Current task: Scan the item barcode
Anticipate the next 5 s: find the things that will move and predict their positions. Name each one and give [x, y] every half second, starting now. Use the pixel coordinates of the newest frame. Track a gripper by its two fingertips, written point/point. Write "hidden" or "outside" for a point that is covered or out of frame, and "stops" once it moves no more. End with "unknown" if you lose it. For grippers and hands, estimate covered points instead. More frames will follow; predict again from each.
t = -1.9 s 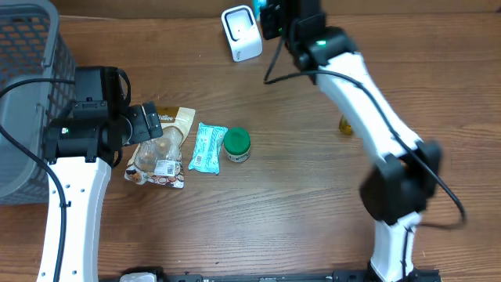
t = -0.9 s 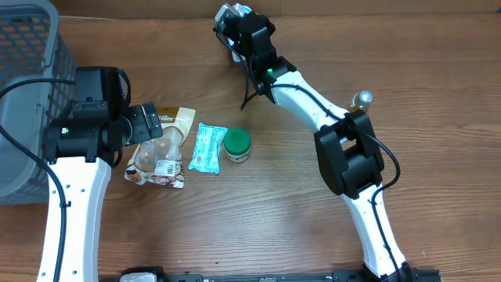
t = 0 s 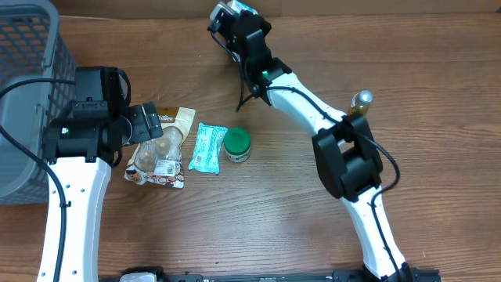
small teal tissue pack: [244, 11] [291, 87] [312, 149] [319, 160] [319, 160] [319, 160] [319, 160] hidden hidden hidden hidden
robot's right gripper: [243, 14]/[243, 14] [295, 66]/[295, 66] [317, 139]/[317, 139] [286, 132]/[323, 130] [255, 82]/[292, 89] [242, 94]/[269, 103] [226, 118]/[257, 129] [226, 123]/[259, 140] [226, 131]/[257, 150] [225, 135]/[254, 151] [233, 140]/[259, 154]

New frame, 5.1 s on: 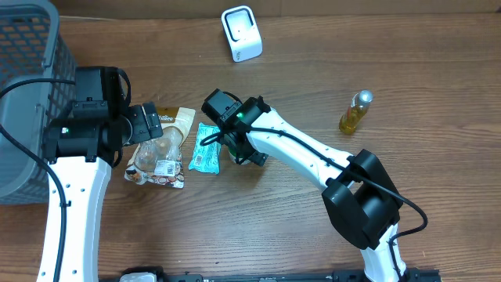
green-lidded jar: [240, 147] [251, 156] [267, 146] [275, 142] [276, 142] [271, 144] stops
robot's right gripper: [234, 141]/[259, 154] [244, 153]/[268, 158] [263, 140]/[287, 141] [262, 136]/[298, 136] [263, 139]/[296, 138] [261, 144]/[284, 141] [255, 145]/[287, 141] [255, 145]/[288, 141] [255, 145]/[288, 142] [255, 151]/[284, 149] [250, 144]/[286, 142]

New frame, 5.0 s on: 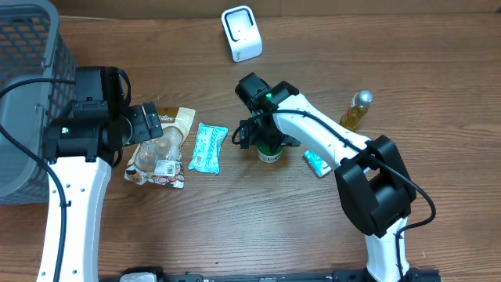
green-lidded jar: [269, 146] [269, 146] [268, 150] [267, 150] [267, 150] [267, 150] [267, 150] [271, 149] [271, 149] [264, 153] [262, 154]
robot's right gripper: [250, 144]/[286, 142] [258, 146]/[283, 146] [253, 154]/[282, 149] [250, 152]/[285, 147] [252, 151]/[286, 150] [252, 150]/[283, 150] [255, 151]/[282, 151] [259, 149]/[287, 153] [259, 152]/[284, 153] [252, 161]/[276, 154] [251, 157]/[277, 155]

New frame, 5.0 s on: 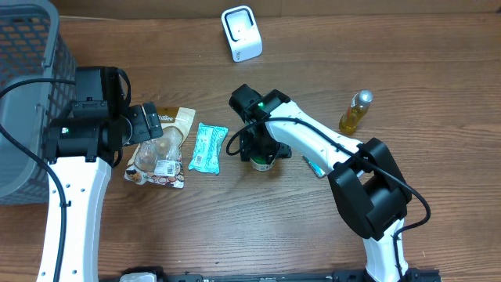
green-lidded jar: [262, 154] [262, 154] [262, 154] hidden hidden hidden hidden hidden hidden hidden [281, 95]
robot's right gripper: [251, 157]/[277, 155] [252, 157]/[277, 153] [252, 156]/[279, 152] [255, 156]/[276, 153] [258, 93]/[283, 90] [240, 5]/[266, 3] [227, 5]/[249, 4] [234, 2]/[254, 3] outside [244, 15]/[266, 13] [270, 108]/[291, 105]

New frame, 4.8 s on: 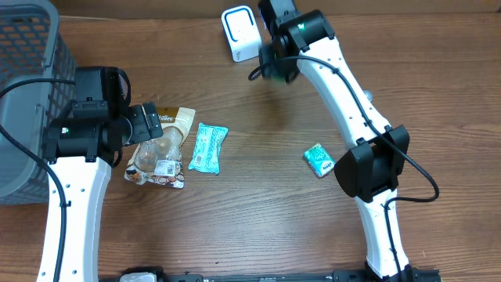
green-lidded jar: [278, 72] [285, 129] [297, 126] [301, 126] [301, 126] [306, 127] [316, 128] [321, 128] stops
robot's left gripper: [107, 132]/[151, 120] [107, 133]/[151, 120] [107, 133]/[151, 120] [107, 133]/[151, 120] [107, 133]/[151, 120] [107, 133]/[151, 120] [107, 133]/[151, 120] [107, 133]/[151, 120] [115, 126]/[157, 114] [117, 134]/[161, 126] [155, 118]/[157, 117]
robot's right gripper: [270, 76]/[292, 72] [276, 130]/[297, 127] [286, 127]/[307, 122] [286, 128]/[320, 119] [270, 90]/[308, 84] [264, 106]/[280, 105] [288, 120]/[304, 118] [271, 114]/[288, 114] [234, 111]/[255, 111] [205, 120]/[226, 117] [205, 117]/[231, 114]

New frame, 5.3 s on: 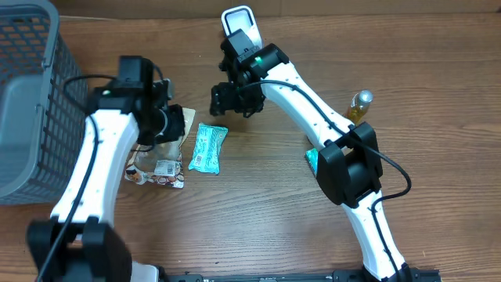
light teal wipes packet: [208, 148] [216, 146] [223, 145] [230, 143] stops
robot's left gripper: [181, 133]/[181, 133] [200, 153]/[200, 153] [204, 153]/[204, 153] [218, 151]/[219, 151] [215, 132]/[215, 132] [215, 140]/[215, 140] [212, 154]/[212, 154] [207, 166]/[208, 166] [213, 138]/[213, 138] [218, 141]/[218, 141] [218, 141]/[218, 141]
robot's right gripper: [215, 114]/[238, 111] [213, 131]/[231, 131] [222, 135]/[228, 135] [253, 131]/[260, 132] [250, 117]/[250, 117] [235, 128]/[235, 128] [238, 130]/[238, 130] [238, 131]/[238, 130] [240, 130]/[242, 130] [238, 142]/[239, 142] [246, 155]/[248, 155]

